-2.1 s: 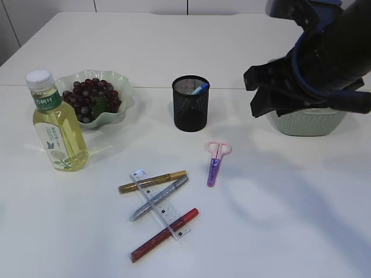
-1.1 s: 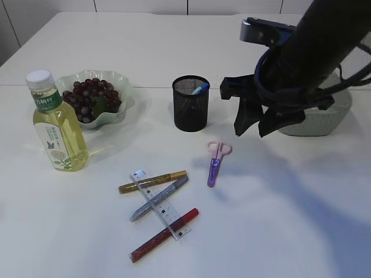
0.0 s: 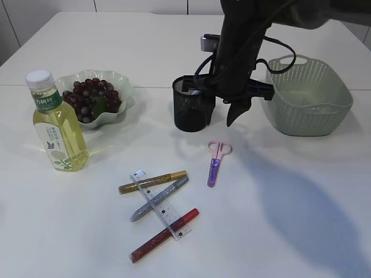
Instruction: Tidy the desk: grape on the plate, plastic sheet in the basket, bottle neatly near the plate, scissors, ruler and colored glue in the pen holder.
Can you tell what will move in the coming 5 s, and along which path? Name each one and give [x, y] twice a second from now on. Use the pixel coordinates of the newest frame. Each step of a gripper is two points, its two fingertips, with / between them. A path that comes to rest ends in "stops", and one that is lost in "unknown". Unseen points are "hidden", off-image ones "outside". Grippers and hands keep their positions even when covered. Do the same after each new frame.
robot's right gripper: [208, 120]/[227, 121] [204, 129]/[222, 131] [205, 150]/[222, 152] [208, 155]/[225, 155] [208, 155]/[226, 156] [206, 160]/[223, 161] [206, 160]/[223, 161] [208, 159]/[225, 160] [208, 159]/[225, 161] [211, 158]/[228, 159] [207, 159]/[225, 161]

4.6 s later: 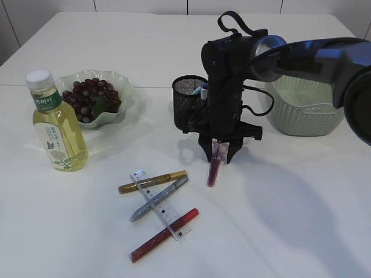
pink scissors with purple sheath: [217, 161] [217, 161] [217, 161] [216, 161] [216, 160] [215, 160] [213, 159] [209, 154] [205, 148] [199, 124] [194, 89]
robot's right gripper: [210, 158]/[227, 160] [207, 159]/[225, 161] [205, 164]/[222, 166] [206, 164]/[221, 166] [212, 163]/[221, 164] [210, 163]/[219, 163] [210, 163]/[219, 162] [210, 159]/[218, 157] [203, 151]/[212, 150] [198, 142]/[206, 140] [191, 84]/[200, 82]

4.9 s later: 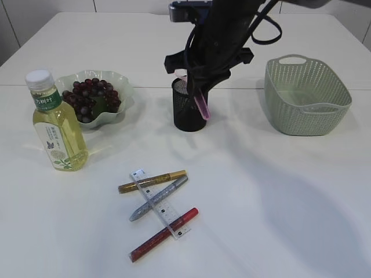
pink scissors with purple sheath: [195, 93] [188, 67] [181, 41] [181, 29] [185, 35] [187, 52] [189, 78] [191, 102] [192, 103] [192, 104] hidden
robot's right gripper: [191, 93]/[201, 91] [179, 34]/[188, 33] [175, 25]/[184, 23] [179, 24]/[188, 22] [181, 44]/[190, 42] [183, 57]/[191, 56] [183, 61]/[192, 59] [183, 65]/[197, 63] [191, 63]/[204, 61] [195, 96]/[211, 95] [159, 143]/[185, 136]

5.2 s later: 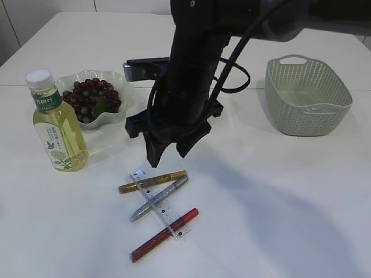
robot's right gripper: [152, 162]/[178, 153] [144, 197]/[170, 186] [149, 221]/[174, 210] [155, 222]/[180, 209] [155, 222]/[180, 209] [157, 218]/[180, 205] [156, 217]/[179, 204] [155, 216]/[179, 204] [153, 217]/[176, 204] [157, 219]/[180, 206] [155, 216]/[178, 202]

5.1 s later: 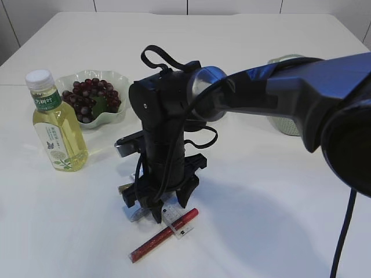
clear plastic ruler: [162, 203] [164, 202] [164, 200] [164, 198] [150, 155] [154, 119] [175, 83] [190, 12] [183, 25] [185, 36] [185, 43]
robot's right gripper: [157, 219]/[180, 205] [161, 219]/[179, 207] [163, 218]/[177, 209] [166, 212]/[180, 202] [153, 172]/[168, 163] [156, 145]/[171, 135] [178, 105]/[192, 96] [180, 32]/[195, 26] [173, 44]/[187, 39] [175, 49]/[188, 45] [177, 58]/[190, 54]

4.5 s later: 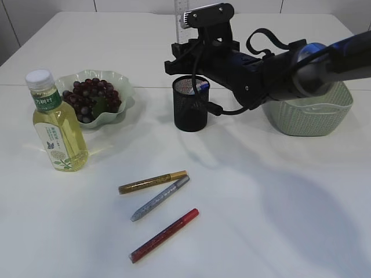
clear plastic ruler: [185, 36] [185, 43] [185, 49] [186, 56] [186, 63] [187, 73] [190, 94] [191, 98] stops
robot's left gripper: outside outside outside outside outside outside outside outside outside outside/[11, 134] [54, 122]/[70, 136]
robot's right gripper: [175, 49]/[189, 45] [177, 58]/[189, 54] [179, 59]/[191, 55] [180, 59]/[192, 55] [181, 65]/[193, 61] [181, 69]/[194, 64] [181, 68]/[196, 64] [192, 33]/[210, 30] [209, 67]/[230, 68] [222, 94]/[246, 96] [236, 96]/[262, 97]

